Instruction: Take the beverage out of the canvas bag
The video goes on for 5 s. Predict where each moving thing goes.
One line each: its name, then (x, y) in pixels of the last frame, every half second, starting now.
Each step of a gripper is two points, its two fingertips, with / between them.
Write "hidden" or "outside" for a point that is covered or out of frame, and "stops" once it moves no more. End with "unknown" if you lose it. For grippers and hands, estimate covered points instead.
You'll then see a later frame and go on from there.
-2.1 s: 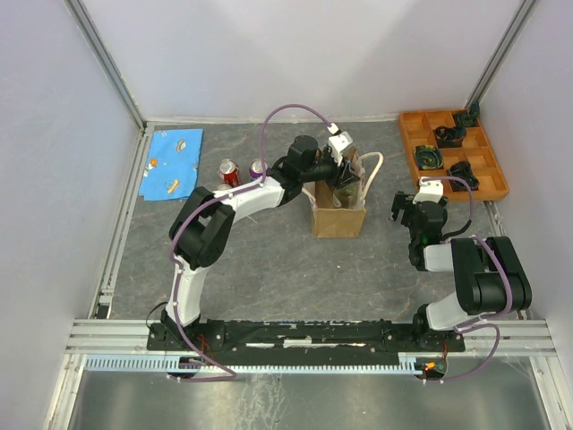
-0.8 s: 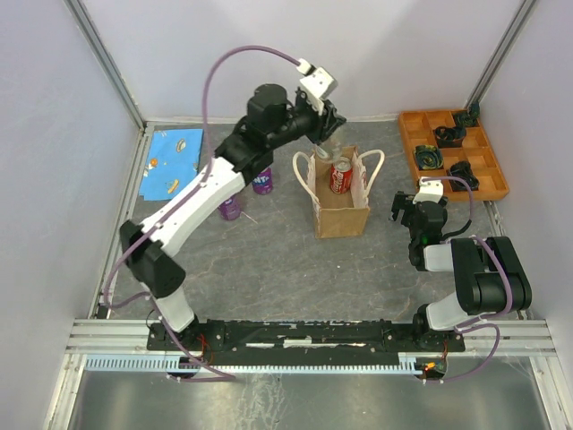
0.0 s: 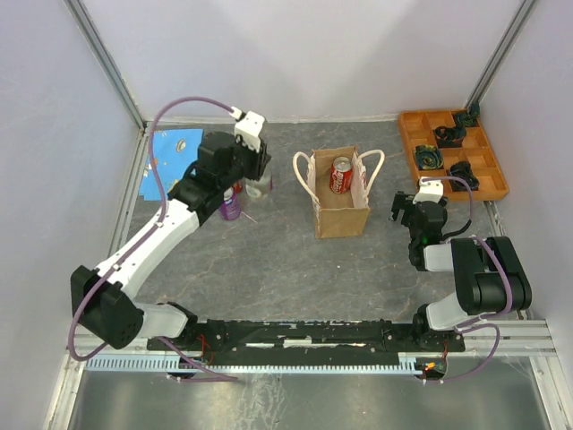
clear glass bottle: (258, 180) (260, 192) stops
robot's left gripper: (261, 151)/(269, 155) (257, 170)/(264, 173) (258, 174)/(266, 177) (260, 173)/(268, 176) (250, 159)/(277, 168) (282, 90)/(306, 108) (353, 149)/(359, 156) (340, 160)/(354, 172) (332, 164)/(353, 179) (332, 166)/(352, 179) (336, 167)/(351, 177)

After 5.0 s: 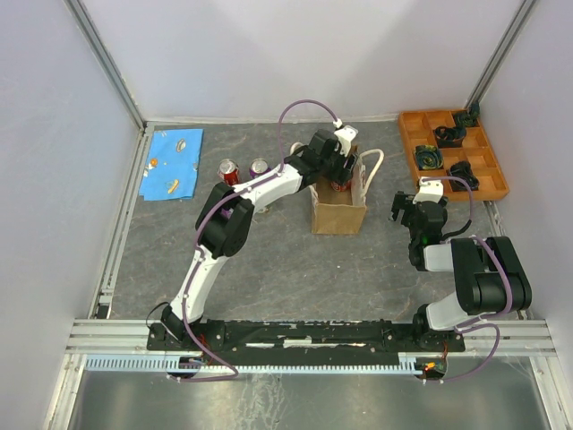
red cola can: (341, 174) (345, 158) (316, 134) (278, 152) hidden hidden (252, 225) stops
robot's left gripper: (336, 167)/(351, 177) (338, 157)/(354, 166) (310, 113)/(332, 124) (243, 171)/(267, 179) (234, 208)/(256, 215) (243, 214)/(263, 221) (242, 220)/(262, 225) (238, 215)/(266, 220) (199, 185)/(229, 181) (128, 194)/(156, 178) (128, 208)/(154, 191)

